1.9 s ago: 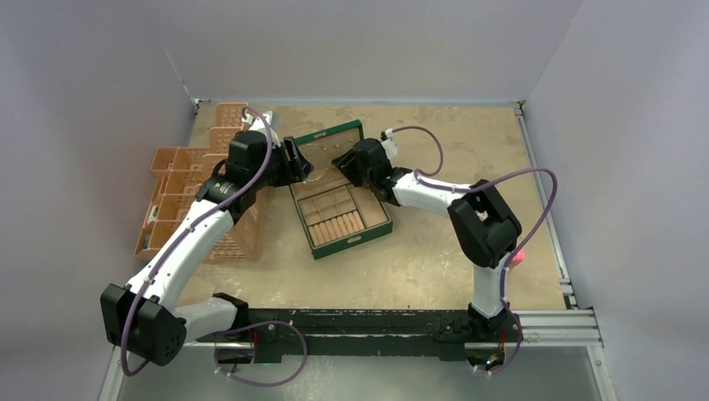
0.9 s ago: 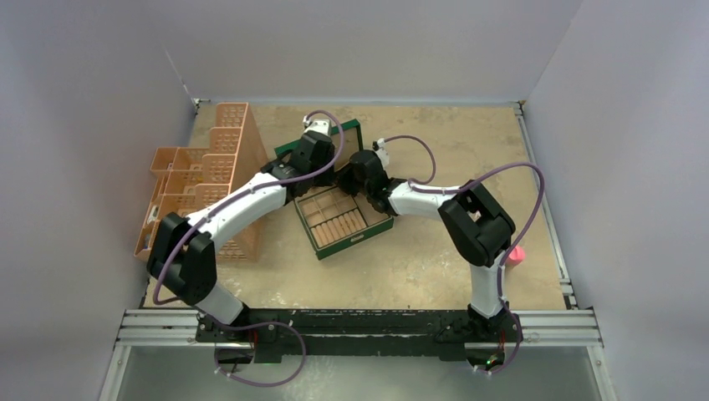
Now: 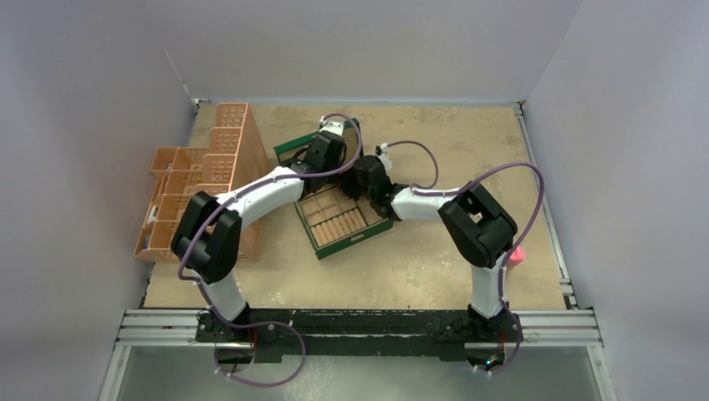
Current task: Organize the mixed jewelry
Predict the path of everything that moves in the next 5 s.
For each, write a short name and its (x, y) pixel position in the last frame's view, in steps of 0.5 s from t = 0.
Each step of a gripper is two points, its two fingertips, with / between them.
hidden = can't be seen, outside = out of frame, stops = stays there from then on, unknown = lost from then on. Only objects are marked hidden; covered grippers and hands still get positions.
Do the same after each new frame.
robot's left gripper: (321, 168)/(330, 170) (325, 166)/(327, 166) (327, 167)/(328, 167) (332, 169)/(333, 170) (332, 171)/(333, 173) (325, 170)/(329, 174) (323, 167)/(332, 175) (319, 166)/(330, 173) (319, 166)/(330, 173) (322, 165)/(334, 171) (295, 179)/(322, 180)
robot's right gripper: (332, 181)/(332, 181) (332, 182)/(332, 182) (332, 182)/(332, 182) (333, 182)/(333, 182) (333, 182)/(333, 182) (333, 182)/(333, 182) (333, 182)/(333, 182) (329, 184)/(329, 184) (331, 169)/(335, 173) (346, 163)/(350, 167) (352, 158)/(370, 162)

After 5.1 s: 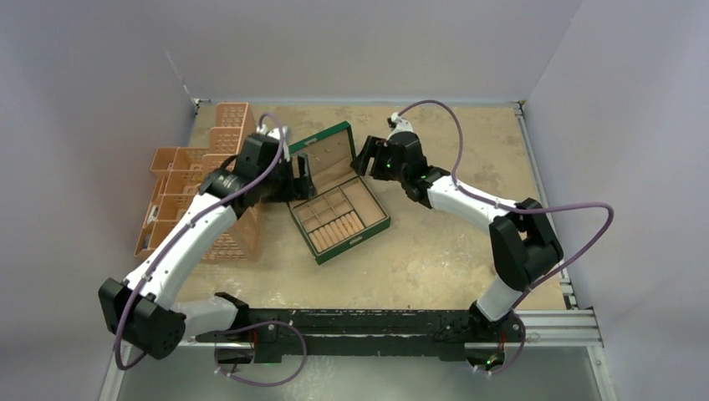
robot's left gripper: (289, 194)/(316, 192) (280, 227)/(306, 216) (294, 226)/(318, 217) (297, 219)/(321, 212) (290, 220)/(315, 213) (284, 230)/(309, 221) (295, 226)/(319, 220) (291, 206)/(316, 201) (295, 206)/(319, 204) (304, 207)/(326, 207) (304, 207)/(326, 208)
robot's right gripper: (352, 164)/(372, 166) (358, 187)/(371, 187) (364, 195)/(374, 195) (370, 205)/(376, 206) (371, 213)/(376, 215) (372, 216)/(377, 218) (370, 218)/(375, 220) (406, 182)/(418, 189) (453, 189)/(464, 200) (463, 190)/(474, 201) (461, 191)/(473, 203)

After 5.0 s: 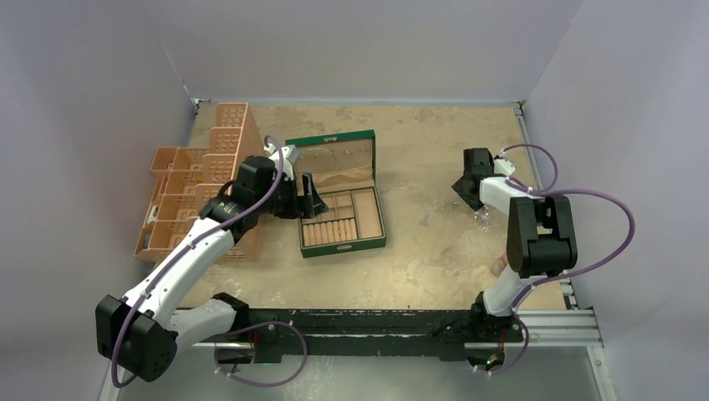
thin silver necklace: (481, 214) hidden hidden (445, 229) (446, 227) (445, 222) (441, 222) (440, 222) (440, 222) (439, 221) (436, 216)
robot's left gripper: (304, 207)/(326, 208) (304, 208)/(326, 208) (304, 208)/(326, 208) (304, 208)/(326, 209) (303, 208)/(326, 209) (302, 207)/(325, 208) (302, 207)/(325, 208) (302, 207)/(325, 208) (302, 207)/(325, 208) (306, 206)/(328, 208) (336, 192)/(353, 197)
robot's right gripper: (462, 192)/(473, 203) (455, 206)/(465, 216) (414, 218)/(424, 227) (402, 224)/(412, 232) (410, 214)/(420, 220) (395, 200)/(404, 205) (429, 184)/(440, 192) (442, 207)/(448, 212) (442, 212)/(446, 215) (444, 213)/(444, 213) (442, 200)/(442, 200)

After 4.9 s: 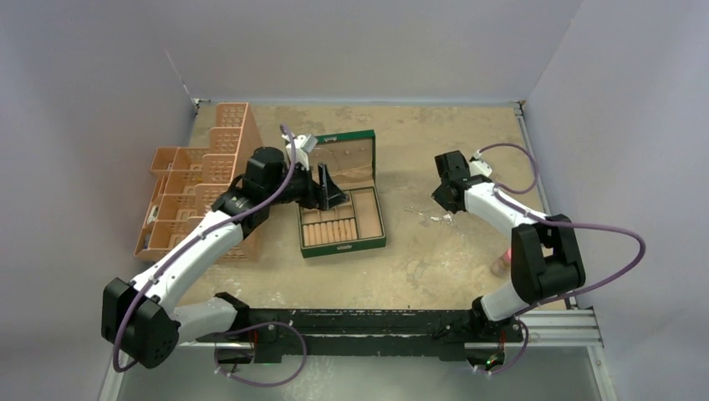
thin silver necklace: (436, 217) (434, 212) (432, 211) (430, 210) (428, 208) (428, 204) (428, 200) (418, 200) (403, 196) (391, 195) (382, 195)
robot's left gripper: (331, 193)/(348, 197) (384, 189)/(396, 200) (410, 179)/(420, 190) (423, 188)/(428, 202) (430, 192)/(433, 203) (432, 196)/(432, 197) (433, 188)/(434, 189) (422, 186)/(423, 187) (410, 178)/(411, 178) (392, 173)/(393, 173) (390, 179)/(390, 180)
robot's right gripper: (443, 201)/(443, 201) (442, 194)/(442, 194) (437, 195)/(437, 195) (436, 192)/(436, 192) (436, 189)/(436, 189) (437, 188)/(437, 188) (438, 186)/(438, 186) (437, 170)/(438, 170) (422, 157)/(434, 156) (394, 185)/(402, 173) (387, 182)/(393, 173)

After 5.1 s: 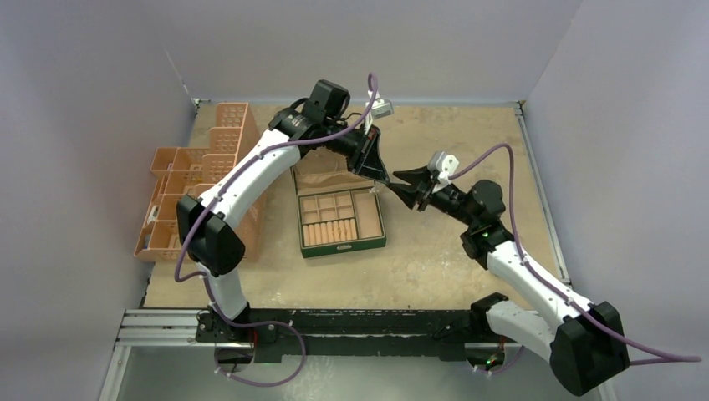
thin silver necklace: (379, 192) (382, 195) (382, 195) (389, 188) (396, 174) (404, 173) (404, 166) (403, 165) (399, 166) (393, 162) (372, 169)
robot's left gripper: (390, 179)/(390, 180) (389, 181)/(389, 181) (380, 184)/(381, 186) (376, 175)/(382, 186) (379, 154)/(390, 167) (394, 152)/(404, 162) (396, 144)/(402, 148) (396, 144)/(406, 152) (397, 147)/(399, 149) (388, 141)/(389, 141) (360, 147)/(362, 148)
robot's right gripper: (386, 182)/(392, 173) (383, 177)/(385, 174) (384, 173)/(384, 173) (387, 157)/(387, 157) (399, 145)/(399, 145) (403, 146)/(403, 146) (404, 147)/(404, 147) (404, 146)/(404, 146) (404, 145)/(404, 145) (401, 148)/(401, 148) (379, 153)/(379, 153)

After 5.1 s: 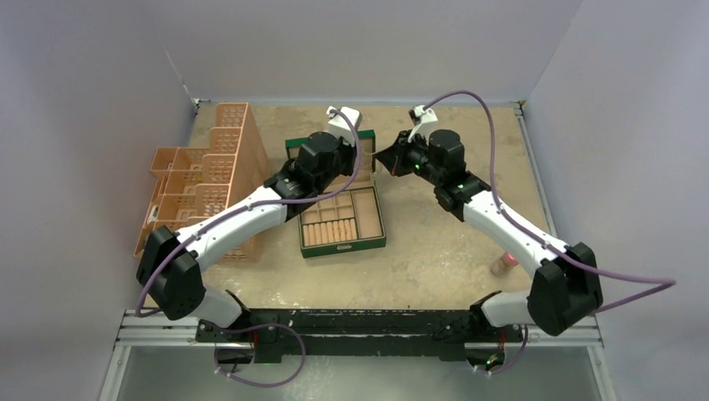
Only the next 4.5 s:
thin silver necklace: (369, 170) (359, 168) (361, 167) (364, 167) (364, 170) (363, 176) (362, 177) (360, 181) stops
robot's left gripper: (356, 148)/(357, 149) (334, 148)/(336, 149) (341, 145)/(342, 145) (342, 147)/(345, 147) (342, 146)/(347, 147) (342, 147)/(351, 149) (343, 147)/(354, 149) (341, 159)/(353, 161) (343, 162)/(354, 164) (346, 161)/(357, 165)
robot's right gripper: (377, 154)/(377, 154) (360, 151)/(360, 151) (367, 146)/(367, 146) (368, 144)/(368, 144) (368, 147)/(368, 147) (367, 157)/(367, 157) (367, 160)/(367, 160) (367, 167)/(367, 167) (364, 168)/(370, 169) (366, 171)/(374, 172)

